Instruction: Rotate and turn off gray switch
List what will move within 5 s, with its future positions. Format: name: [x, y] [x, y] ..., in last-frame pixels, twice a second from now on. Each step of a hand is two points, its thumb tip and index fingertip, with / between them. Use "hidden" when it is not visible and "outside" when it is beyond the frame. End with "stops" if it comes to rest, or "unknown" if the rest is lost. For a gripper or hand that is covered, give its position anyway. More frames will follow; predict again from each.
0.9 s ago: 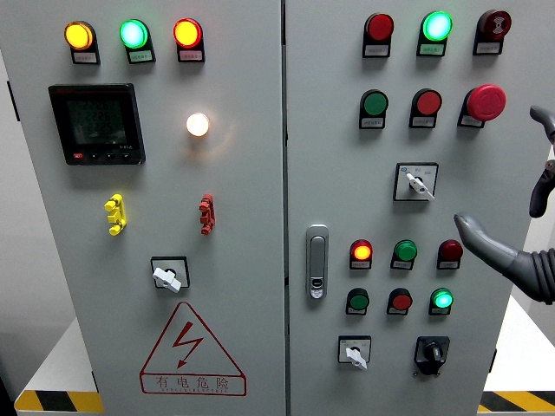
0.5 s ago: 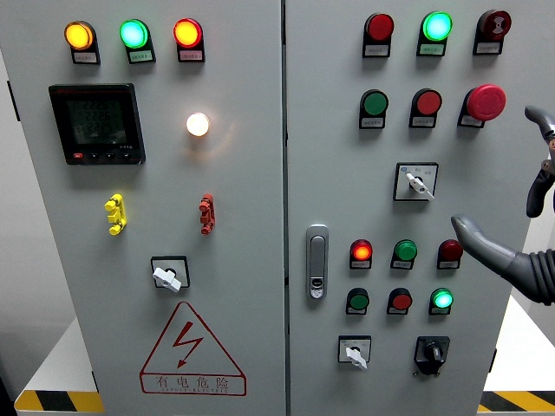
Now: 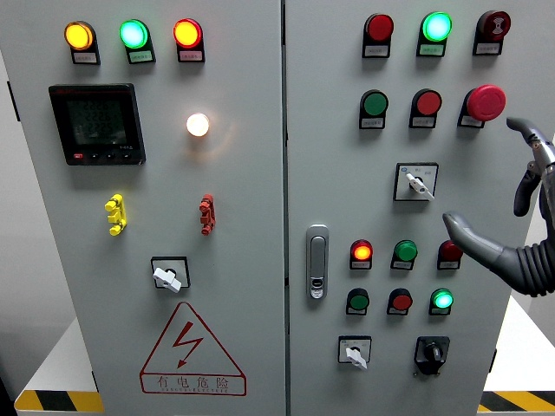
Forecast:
gray robot hand: [446, 216]/[509, 122] [432, 212]/[474, 172] [412, 208]/[454, 186] [400, 205]/[441, 192] [396, 204]/[436, 191] [392, 204]/[433, 192] [393, 201]/[433, 194] [392, 196]/[430, 192] [392, 194]/[429, 193] [395, 190]/[428, 195] [404, 184]/[428, 196]

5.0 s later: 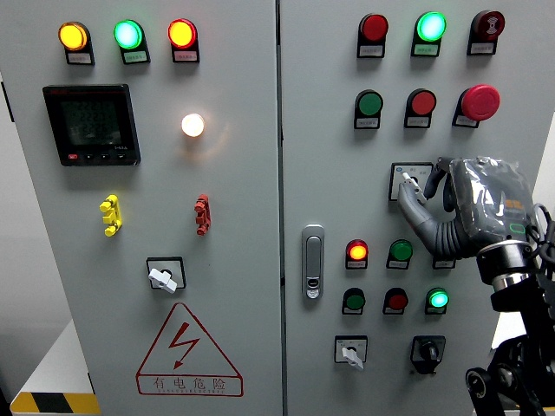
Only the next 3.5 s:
gray robot hand: [404, 184]/[428, 196] [407, 182]/[427, 198] [410, 182]/[426, 202] [421, 176]/[432, 190] [445, 179]/[448, 177] [452, 200]/[469, 153] [447, 221]/[492, 130] [444, 244]/[506, 133]

